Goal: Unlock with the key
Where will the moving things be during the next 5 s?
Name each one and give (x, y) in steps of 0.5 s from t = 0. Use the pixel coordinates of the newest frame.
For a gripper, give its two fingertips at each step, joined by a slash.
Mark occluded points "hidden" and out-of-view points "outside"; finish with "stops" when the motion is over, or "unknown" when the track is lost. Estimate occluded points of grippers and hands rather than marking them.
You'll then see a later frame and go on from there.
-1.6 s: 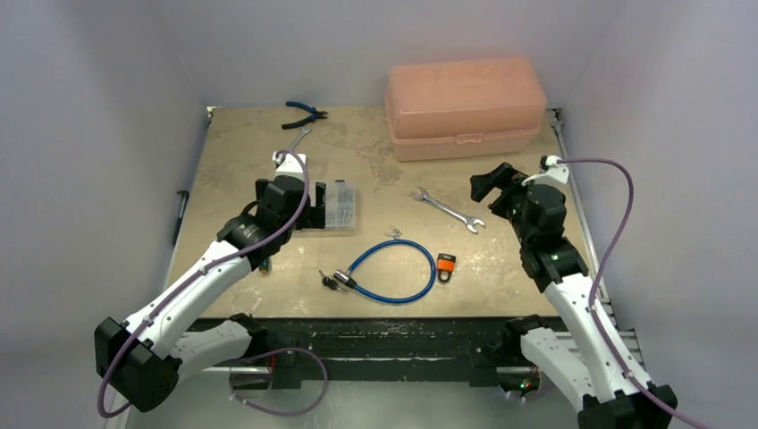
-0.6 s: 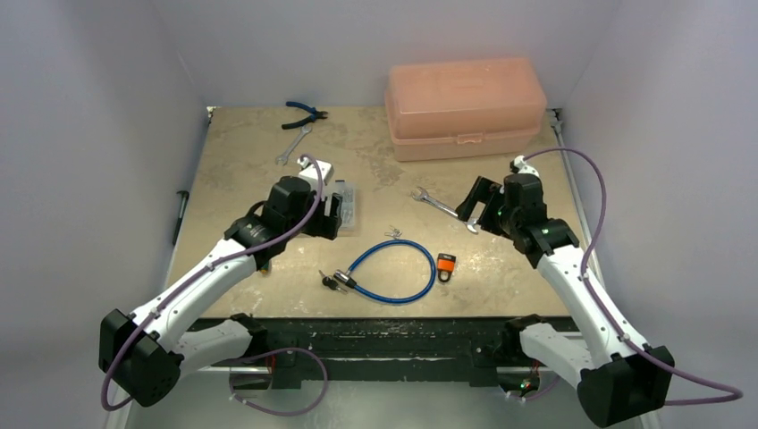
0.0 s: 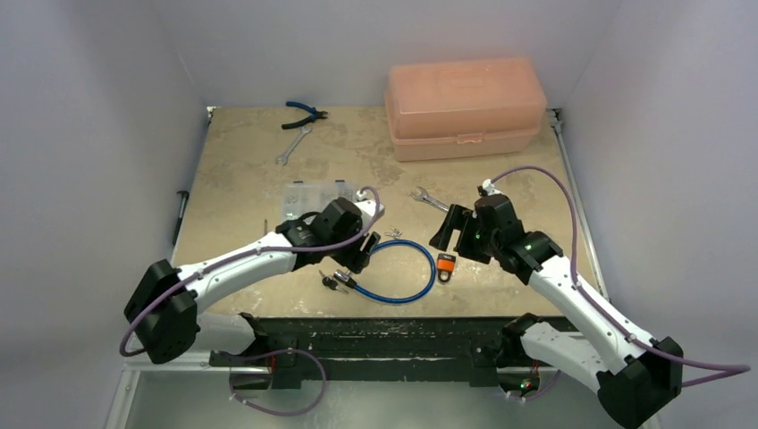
robot's left gripper: (351, 250)/(367, 262) (347, 230)/(361, 240) (318, 209)/(333, 215) (323, 214)/(338, 220) (281, 201)/(300, 201) (240, 197)/(265, 190) (238, 199)/(262, 191) (244, 198)/(268, 191) (249, 199)/(273, 193) stops
robot's right gripper: (432, 241)/(458, 250) (409, 237)/(437, 243) (390, 231)/(416, 233) (380, 249)/(408, 252) (348, 265)/(375, 257) (312, 277)/(333, 262) (325, 276)/(344, 264) (407, 269)/(430, 272) (413, 264)/(435, 269) (420, 262)/(442, 268) (436, 257)/(460, 264)

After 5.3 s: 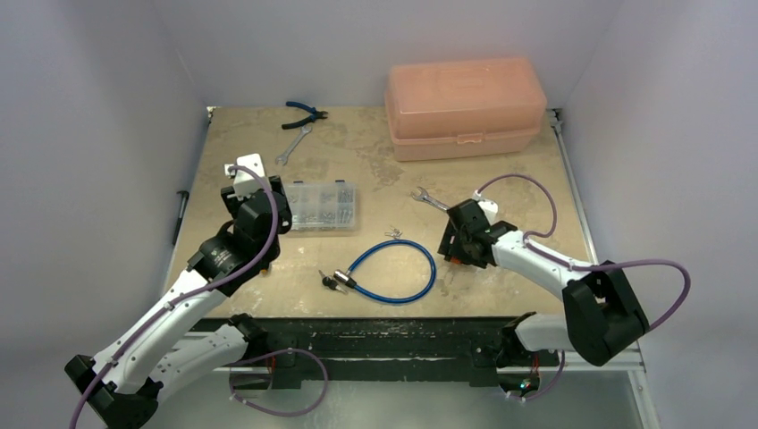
orange and black padlock: (458, 256) (458, 255) hidden hidden (457, 251) (456, 249) (456, 247) (453, 242) (443, 229) (438, 222) (438, 222)
robot's right gripper: (444, 250)/(468, 259) (442, 246)/(469, 256) (431, 256)/(459, 266) (430, 254)/(459, 264) (435, 245)/(466, 254) (432, 239)/(462, 246) (443, 246)/(467, 251) (443, 243)/(459, 246) (430, 225)/(447, 226) (420, 220)/(450, 220) (348, 243)/(375, 226)

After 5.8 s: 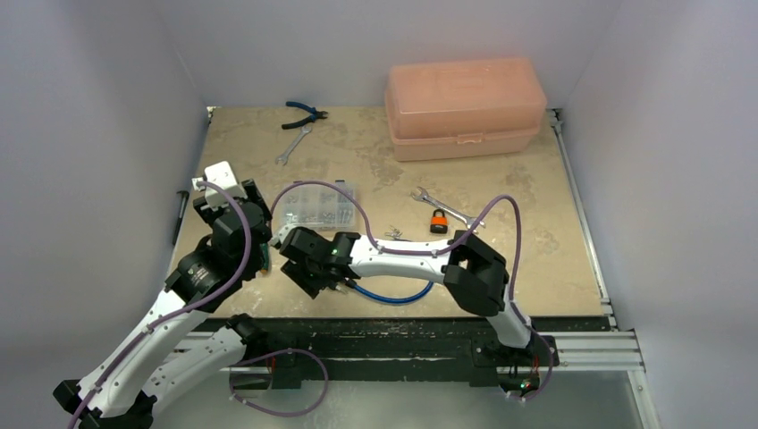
black-headed keys on a ring: (330, 282) (331, 282) (332, 282) (334, 283) (336, 283) (337, 282) hidden hidden (362, 261) (375, 248) (377, 242)
robot's left gripper: (228, 201)/(251, 192) (228, 201)/(251, 193) (228, 201)/(251, 193) (228, 201)/(251, 193) (229, 201)/(252, 193) (229, 201)/(253, 193) (229, 201)/(252, 193) (249, 196)/(271, 195) (312, 209)/(330, 213) (343, 235)/(357, 231) (362, 231)/(372, 226)
robot's right gripper: (308, 289)/(319, 276) (312, 292)/(325, 276) (316, 291)/(329, 273) (325, 291)/(337, 271) (331, 287)/(336, 275) (330, 285)/(334, 277) (333, 281)/(336, 273) (335, 282)/(339, 274) (360, 269)/(365, 262) (374, 252)/(380, 246) (374, 251)/(381, 245)

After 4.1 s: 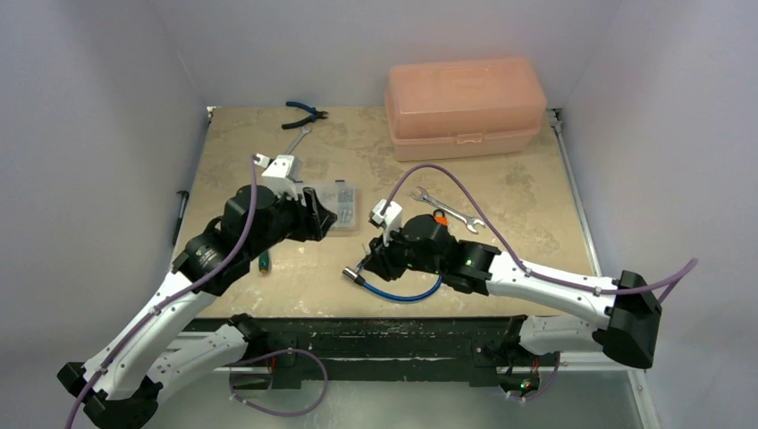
black-headed keys on a ring: (367, 257) (377, 245) (377, 241) (378, 238) (380, 236) (379, 230) (376, 220) (374, 214) stops
robot's left gripper: (317, 213)/(335, 215) (348, 236)/(361, 232) (364, 231)/(373, 226) (374, 229)/(380, 226) (383, 227)/(383, 227) (378, 218)/(378, 218) (375, 200)/(375, 200) (374, 193)/(374, 193) stops
robot's right gripper: (366, 265)/(371, 258) (374, 251)/(381, 245) (374, 251)/(380, 245) (373, 251)/(380, 245) (364, 259)/(389, 237) (377, 235)/(404, 217) (378, 232)/(393, 218) (372, 229)/(383, 218) (369, 226)/(377, 218) stops

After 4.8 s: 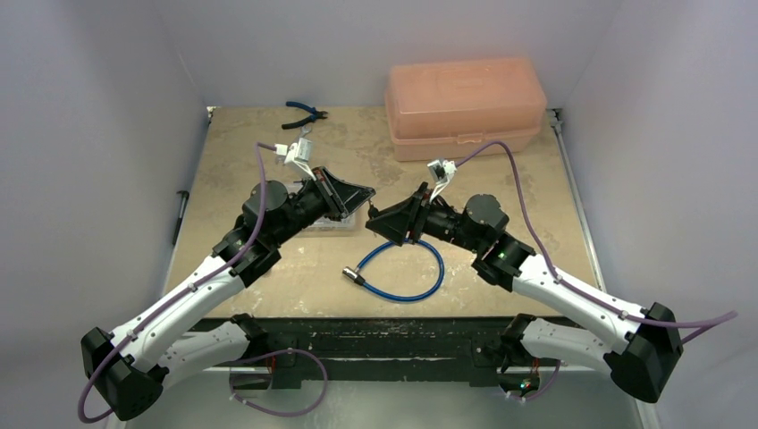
black-headed keys on a ring: (373, 212) (373, 212) (372, 211) (372, 211) (371, 211) (370, 211) (373, 213) (404, 206) (441, 197) (469, 199) (481, 207)
robot's left gripper: (372, 190)/(372, 190) (372, 189)/(372, 189) (369, 186)/(369, 186) (369, 187)/(369, 187) (368, 186)/(368, 186) (368, 187)/(368, 187) (361, 188)/(375, 186) (353, 196)/(378, 191) (381, 208)/(406, 205) (406, 214)/(433, 214) (425, 218)/(452, 221)
robot's right gripper: (369, 224)/(375, 217) (366, 224)/(376, 214) (369, 215)/(379, 210) (368, 214)/(374, 211) (368, 213)/(372, 211) (368, 214)/(369, 213) (371, 215)/(371, 215) (395, 211)/(396, 210) (441, 197)/(442, 197) (468, 205)/(469, 205) (477, 213)/(478, 213)

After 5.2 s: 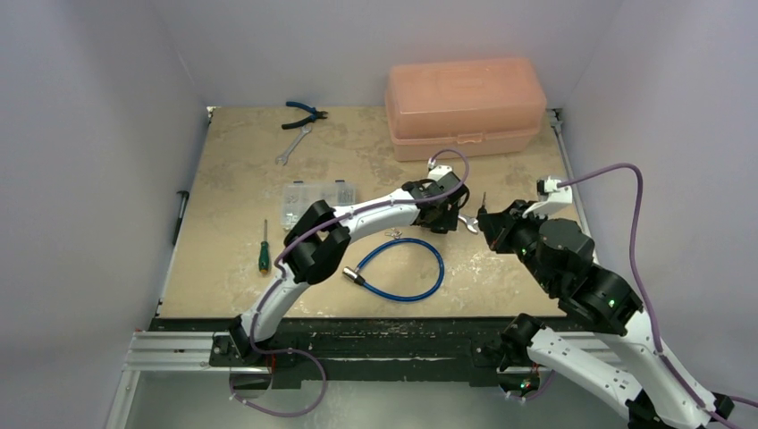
orange and black padlock: (438, 222) (438, 222) hidden hidden hidden hidden hidden hidden hidden (322, 269) (323, 266)
black-headed keys on a ring: (483, 210) (483, 214) (484, 215) (484, 217) (471, 217) (455, 217) (438, 218) (439, 220) stops
robot's left gripper: (423, 221)/(448, 224) (427, 220)/(450, 223) (426, 223)/(448, 226) (430, 224)/(445, 226) (420, 227)/(435, 228) (402, 203)/(418, 199) (321, 242)/(337, 240) (313, 268)/(329, 266) (315, 274)/(332, 272) (313, 267)/(337, 267) (319, 271)/(336, 271)
robot's right gripper: (480, 215)/(481, 215) (480, 217)/(481, 217) (481, 218)/(482, 218) (482, 221)/(483, 221) (483, 221)/(484, 221) (468, 217)/(469, 217) (437, 217)/(438, 217) (435, 221)/(436, 221) (437, 224)/(437, 224) (442, 223)/(443, 223) (445, 225)/(446, 225)

